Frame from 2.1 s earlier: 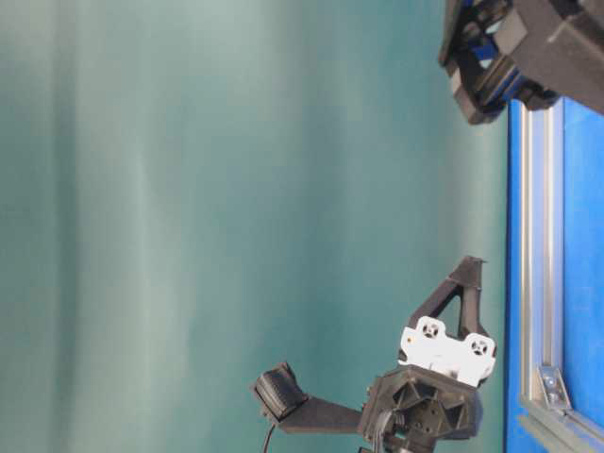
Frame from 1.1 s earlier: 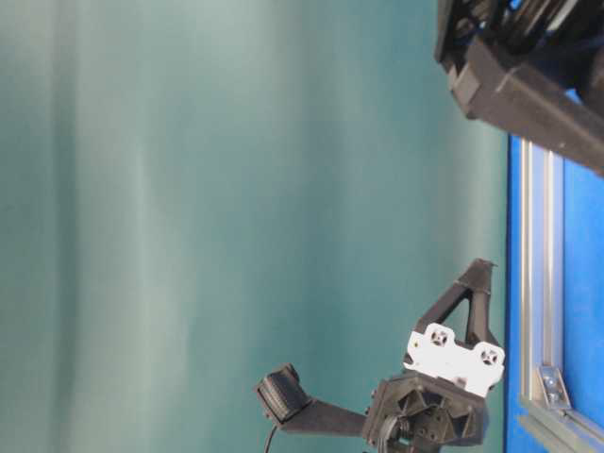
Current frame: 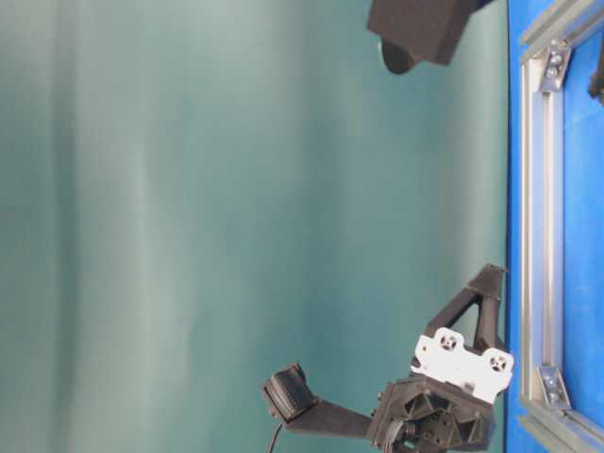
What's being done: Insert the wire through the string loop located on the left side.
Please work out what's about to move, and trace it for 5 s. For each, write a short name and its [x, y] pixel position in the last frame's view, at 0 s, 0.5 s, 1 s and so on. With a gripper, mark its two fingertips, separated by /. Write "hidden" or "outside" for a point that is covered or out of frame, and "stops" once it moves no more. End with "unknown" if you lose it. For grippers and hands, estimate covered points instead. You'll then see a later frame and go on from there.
left gripper: [506, 270]/[500, 267] [508, 274]/[503, 271] [512, 277]/[506, 274] [515, 279]/[509, 276] [516, 280]/[510, 277] [516, 280]/[510, 277] [517, 281]/[511, 278] stops

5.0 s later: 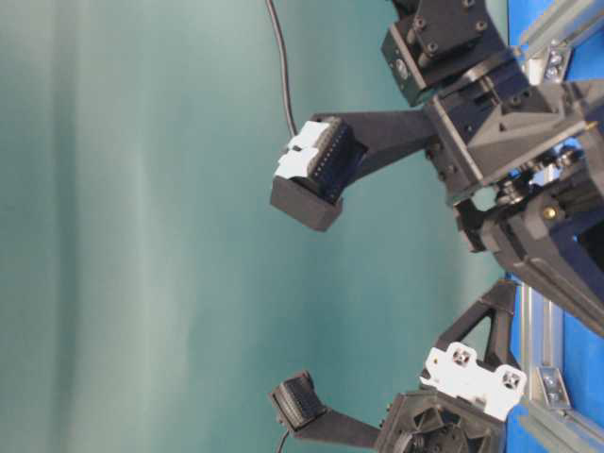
left gripper: [519, 284]/[513, 281] [519, 284]/[513, 281] [519, 284]/[513, 281] [519, 284]/[513, 281] [519, 284]/[513, 281] [519, 284]/[513, 281] [516, 302]/[510, 300] [512, 327]/[506, 325] outside outside outside

